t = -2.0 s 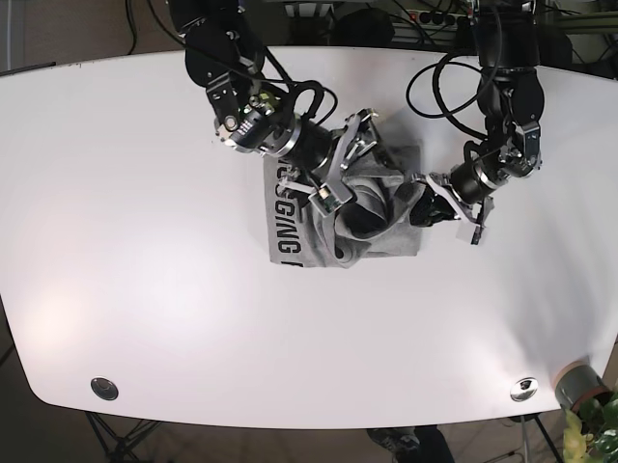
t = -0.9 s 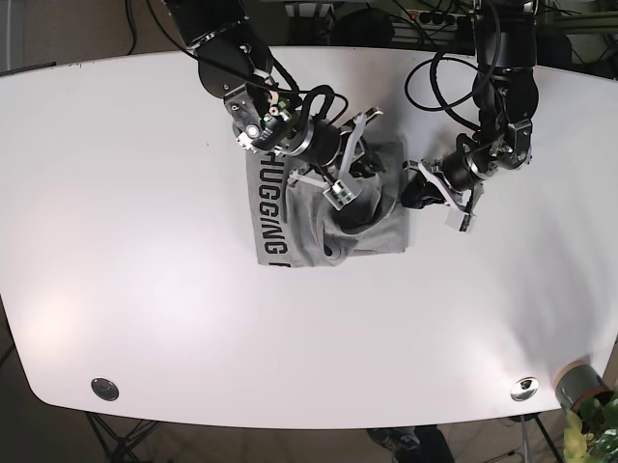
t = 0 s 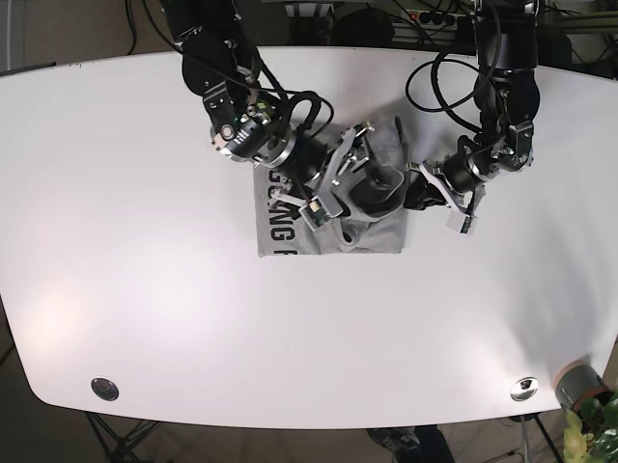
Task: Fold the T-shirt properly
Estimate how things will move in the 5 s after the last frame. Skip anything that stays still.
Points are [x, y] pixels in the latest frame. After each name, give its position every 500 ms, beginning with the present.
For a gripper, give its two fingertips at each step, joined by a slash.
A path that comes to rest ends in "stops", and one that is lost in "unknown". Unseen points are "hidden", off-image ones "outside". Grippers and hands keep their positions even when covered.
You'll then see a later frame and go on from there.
robot's left gripper: [412, 209]/[412, 209] [412, 209]/[412, 209] [412, 209]/[412, 209] [411, 208]/[411, 208] [411, 208]/[411, 208] [413, 228]/[413, 228] [442, 217]/[441, 217] [460, 207]/[459, 207] [451, 197]/[450, 196] [449, 190]/[448, 190] [449, 190]/[448, 189]
robot's right gripper: [385, 186]/[349, 210] [365, 200]/[332, 218] [344, 220]/[340, 222] [383, 250]/[375, 255] [407, 243]/[372, 266] [389, 238]/[363, 256] [391, 229]/[366, 246] [401, 218]/[393, 224] [407, 251]/[403, 254] [422, 249]/[391, 270] [417, 233]/[402, 244]

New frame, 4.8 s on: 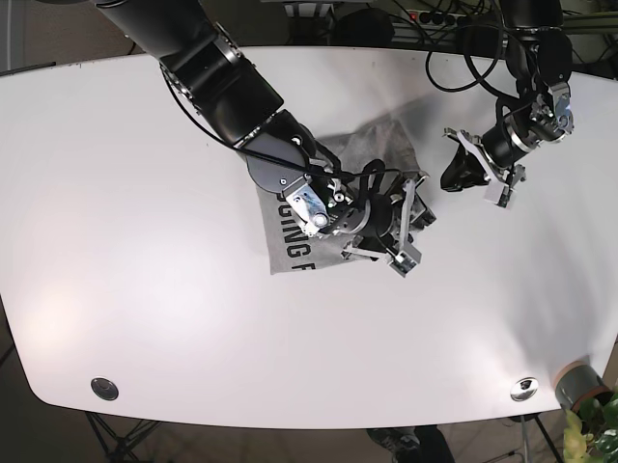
robot's left gripper: [449, 190]/[448, 190] [449, 190]/[448, 189] [449, 190]/[449, 190] [449, 191]/[449, 190] [441, 188]/[441, 187] [441, 188]/[440, 187] [441, 187]/[440, 187] [441, 186]/[440, 186] [430, 181]/[429, 181] [430, 181]/[429, 181] [425, 193]/[425, 192]
robot's right gripper: [426, 222]/[405, 240] [402, 229]/[383, 245] [405, 214]/[384, 235] [413, 201]/[394, 223] [391, 218]/[371, 240] [399, 219]/[379, 241] [397, 219]/[377, 241] [385, 236]/[380, 241] [402, 262]/[397, 267] [413, 267]/[392, 285] [381, 300]/[347, 312]

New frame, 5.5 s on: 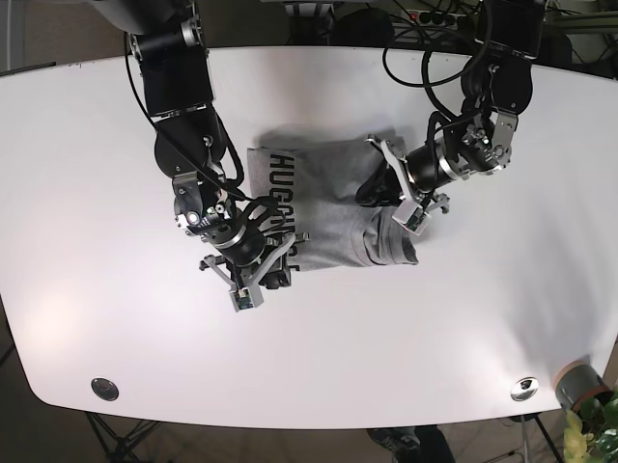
grey printed T-shirt: [330, 205] [334, 210] [339, 214] [343, 218] [349, 214] [378, 217] [391, 207] [391, 207] [391, 207] [403, 210] [445, 212]
robot's left gripper: [366, 205]/[365, 204] [370, 188]/[369, 188] [384, 188]/[384, 187] [404, 226]/[403, 226] [418, 248]/[417, 248] [412, 271]/[411, 271] [420, 294]/[402, 284] [435, 292]/[400, 286] [409, 258]/[373, 249] [419, 232]/[385, 222] [460, 226]/[430, 217]
robot's right gripper: [284, 283]/[276, 285] [269, 262]/[262, 263] [261, 257]/[253, 258] [263, 233]/[255, 234] [276, 191]/[268, 193] [332, 162]/[325, 165] [356, 159]/[348, 163] [299, 200]/[291, 202] [292, 203]/[284, 205] stops

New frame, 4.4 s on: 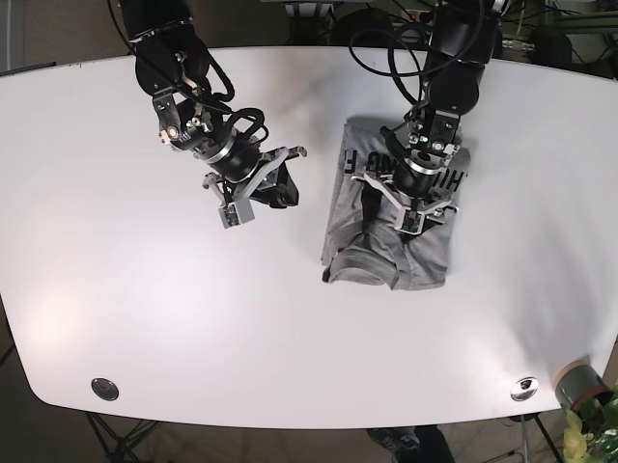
grey printed T-shirt: [394, 209] [437, 212] [520, 202] [591, 167] [605, 157] stops
robot's left gripper: [412, 233]/[378, 224] [442, 230]/[410, 219] [542, 214]/[514, 208] outside/[592, 174] outside/[613, 178] outside/[591, 218] [564, 240]/[530, 228] [538, 235]/[502, 224] [543, 229]/[507, 221] [539, 220]/[503, 212] [526, 216]/[490, 207]
robot's right gripper: [292, 204]/[284, 205] [291, 204]/[283, 206] [291, 208]/[283, 210] [295, 219]/[287, 221] [298, 221]/[289, 224] [282, 223]/[274, 226] [271, 218]/[262, 221] [275, 222]/[265, 225] [322, 245]/[285, 258] [322, 272]/[287, 277] [322, 270]/[288, 273]

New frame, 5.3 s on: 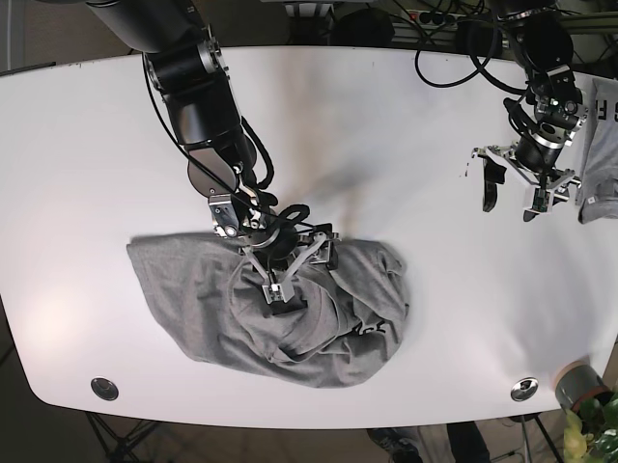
grey printed T-shirt: [606, 152] [606, 152] [606, 152] [608, 226] [610, 285] hidden hidden hidden hidden hidden hidden
grey printed T-shirt: [274, 307] [274, 308] [270, 312] [270, 332] [260, 356] [259, 365] [263, 364] [264, 364] [258, 364] [263, 363] [262, 359]
robot's left gripper: [525, 215]/[490, 206] [525, 215]/[490, 206] [521, 219]/[486, 210] [479, 224]/[442, 214] [409, 218]/[375, 199] [390, 224]/[355, 205] [336, 251]/[302, 235] [289, 294]/[257, 278] [296, 291]/[266, 274] [293, 285]/[271, 273] [286, 272]/[285, 271]
robot's right gripper: [331, 266]/[297, 269] [326, 273]/[321, 273] [313, 326]/[310, 326] [304, 444]/[300, 446] outside outside outside outside outside outside outside

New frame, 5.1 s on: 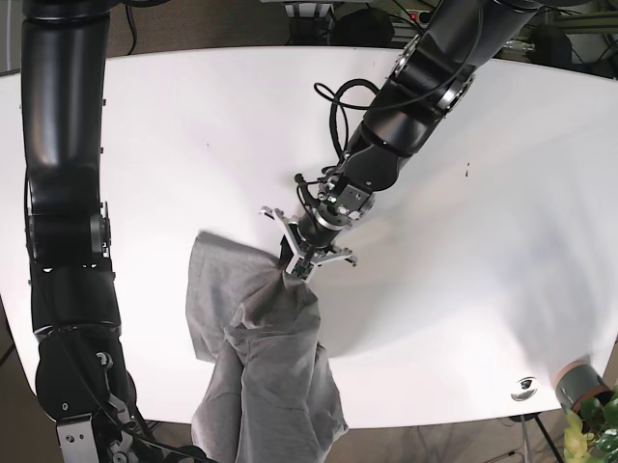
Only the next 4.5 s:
grey printed T-shirt: [262, 358] [290, 333] [297, 334] [294, 337] [292, 340] [290, 343] [290, 346] [304, 355] [333, 395] [372, 424]
robot's left gripper: [292, 268]/[291, 267] [367, 259]/[366, 259] [391, 254]/[357, 243] [358, 221]/[320, 206] [348, 210]/[311, 191] [341, 220]/[309, 205] [333, 218]/[331, 218] [457, 291]/[455, 291] [591, 378]/[589, 379] outside

